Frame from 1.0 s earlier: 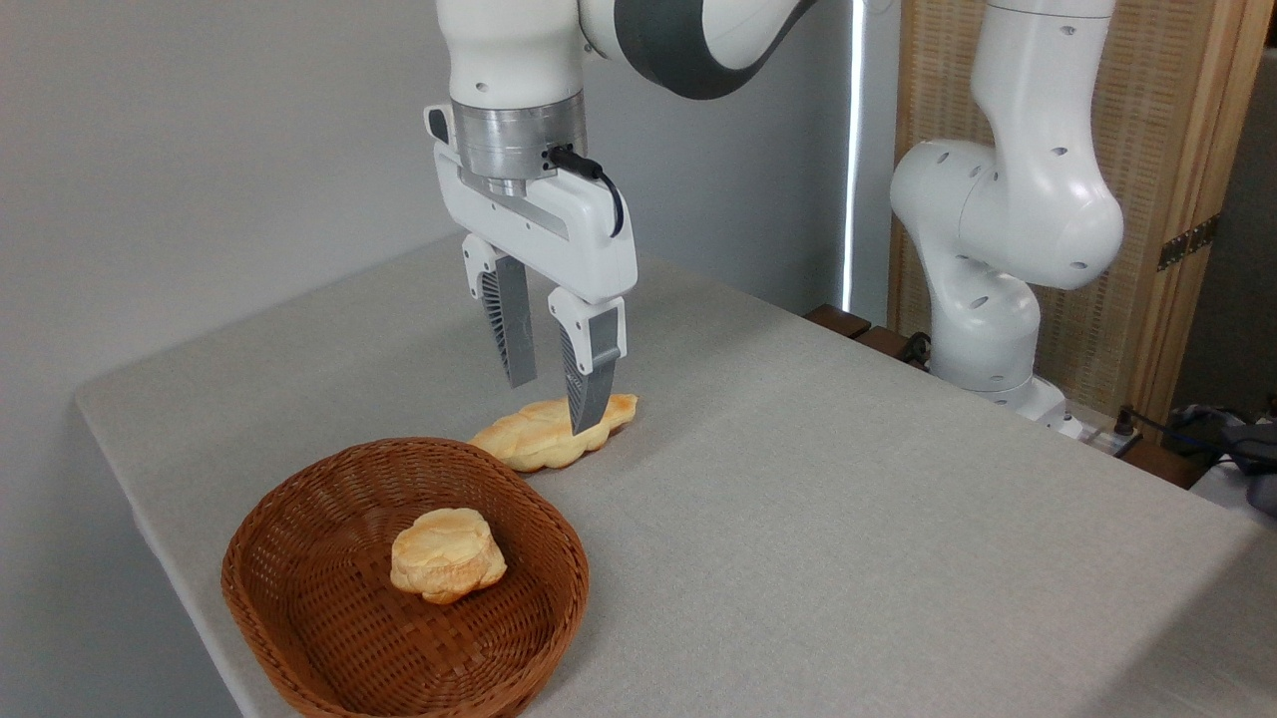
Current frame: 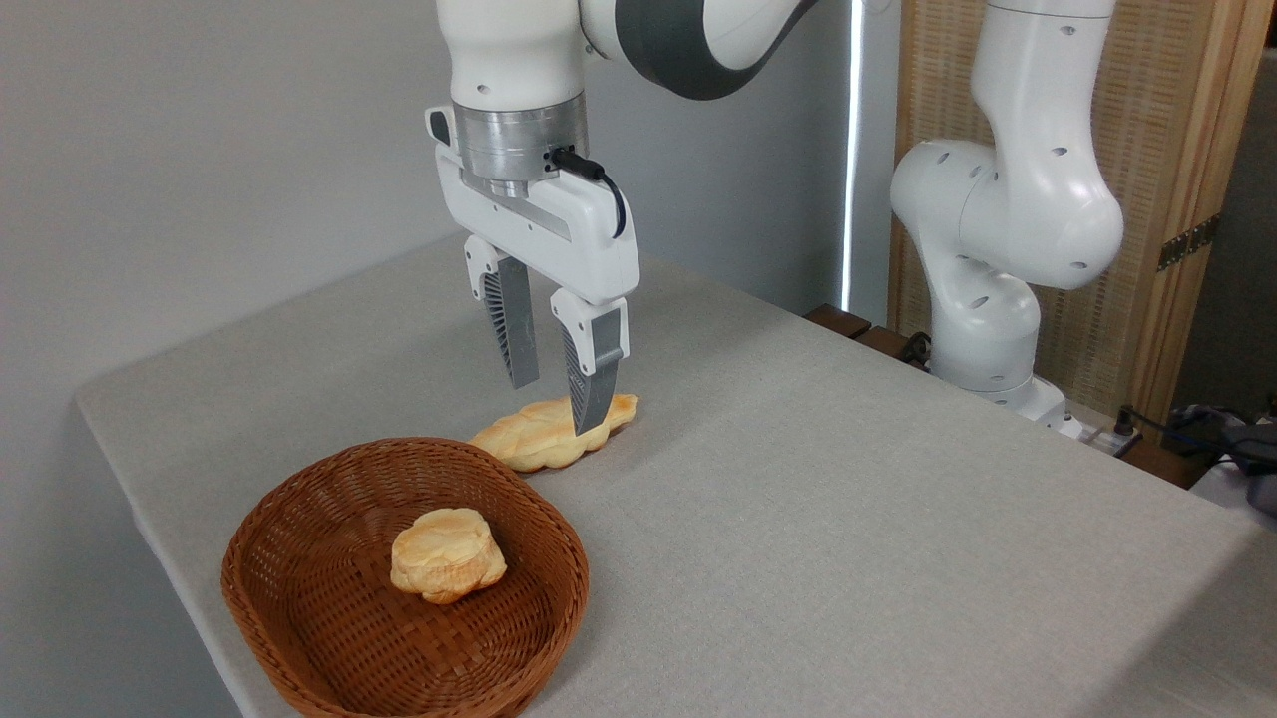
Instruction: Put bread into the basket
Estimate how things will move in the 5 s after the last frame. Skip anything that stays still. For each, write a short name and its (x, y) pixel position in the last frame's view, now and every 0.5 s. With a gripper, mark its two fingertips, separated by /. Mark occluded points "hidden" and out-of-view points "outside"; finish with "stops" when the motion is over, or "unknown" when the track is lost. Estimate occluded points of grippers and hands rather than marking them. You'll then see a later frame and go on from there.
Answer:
long twisted bread: (549, 433) (549, 433) (549, 433) (549, 433) (549, 433) (550, 434) (552, 434) (532, 409) (490, 383) (415, 425) (365, 470)
robot gripper: (525, 385)/(587, 431) (521, 387)/(582, 432) (516, 371)/(560, 417) (518, 389)/(555, 434) (522, 415)/(555, 460) (525, 424)/(553, 464) (528, 427)/(551, 463) (512, 400)/(532, 434) (474, 368)/(494, 406) (399, 403)/(427, 451) (341, 444)/(382, 506)

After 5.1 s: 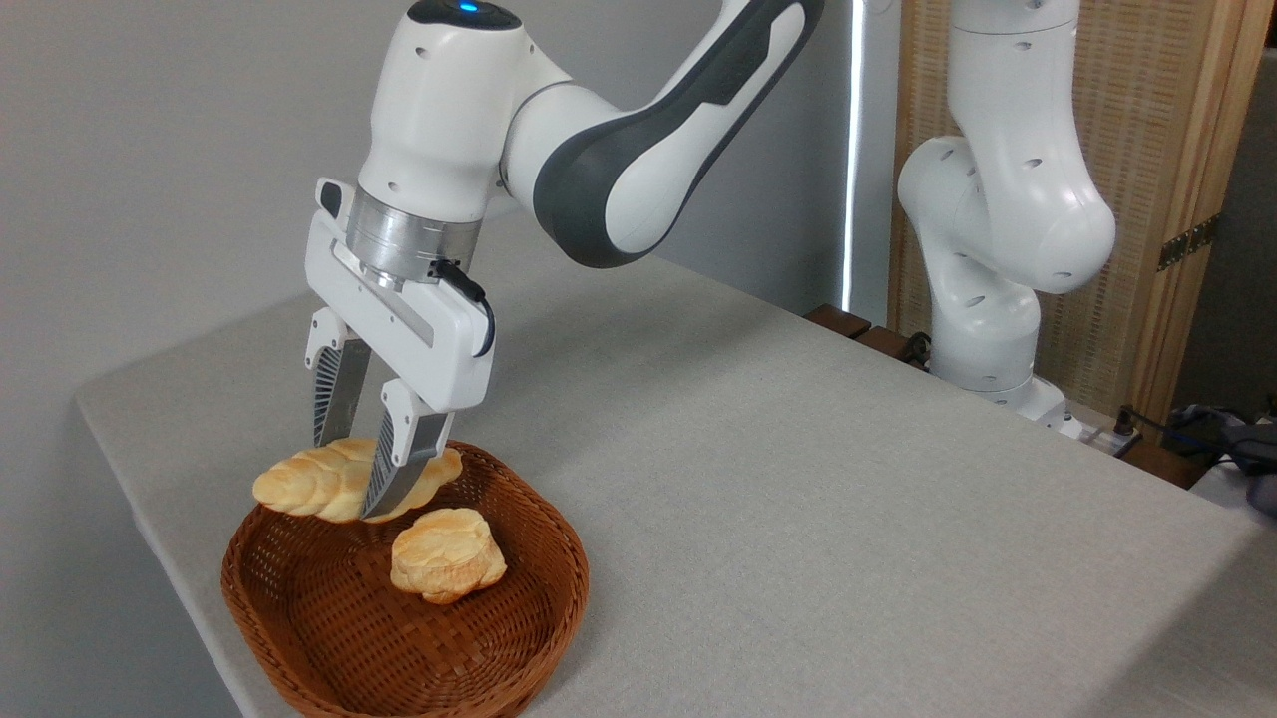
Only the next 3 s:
long twisted bread: (355, 479) (353, 483) (347, 538) stops
robot gripper: (329, 453)/(373, 517) (325, 457)/(371, 521) (311, 457)/(369, 523) (391, 415)/(455, 473) (449, 375)/(516, 426) (463, 383)/(533, 434) (479, 389)/(551, 439)

